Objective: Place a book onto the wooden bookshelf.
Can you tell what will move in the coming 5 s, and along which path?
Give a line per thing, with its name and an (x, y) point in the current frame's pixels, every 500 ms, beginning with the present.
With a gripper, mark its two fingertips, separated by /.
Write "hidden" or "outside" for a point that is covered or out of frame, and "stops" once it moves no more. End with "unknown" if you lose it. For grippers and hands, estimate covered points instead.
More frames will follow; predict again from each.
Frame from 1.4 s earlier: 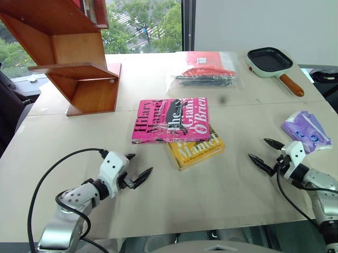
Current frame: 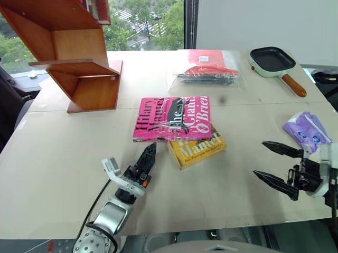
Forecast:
pink book: (171, 120) (175, 116) (178, 114) (181, 113) (171, 83) (157, 45) (131, 26) (76, 44) (66, 49) (64, 50) (68, 51)
yellow book: (187, 133) (190, 132) (193, 132) (196, 131) (197, 131) (195, 131) (193, 130) stops
left gripper: (156, 142)/(155, 150) (158, 128)/(163, 140) (162, 120)/(166, 132) (165, 113)/(168, 125) (155, 84)/(155, 94) (142, 47)/(139, 57) (122, 26)/(117, 38) (71, 44)/(71, 54) (65, 45)/(65, 54) (68, 38)/(68, 55) (67, 28)/(64, 56)
right gripper: (252, 171)/(261, 143) (264, 170)/(277, 139) (268, 167)/(282, 137) (270, 164)/(285, 134) (265, 148)/(278, 120) (260, 130)/(269, 103) (255, 115)/(261, 90) (254, 106)/(258, 81) (250, 99)/(255, 74) (244, 100)/(249, 76) (244, 103)/(250, 78)

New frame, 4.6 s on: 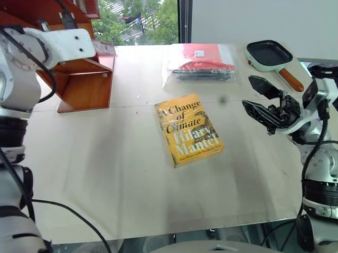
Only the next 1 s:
left gripper: (69, 37)/(69, 55) (66, 26)/(62, 56) (131, 125)/(100, 113)
right gripper: (242, 101)/(248, 77) (244, 103)/(250, 79) (254, 132)/(266, 113)

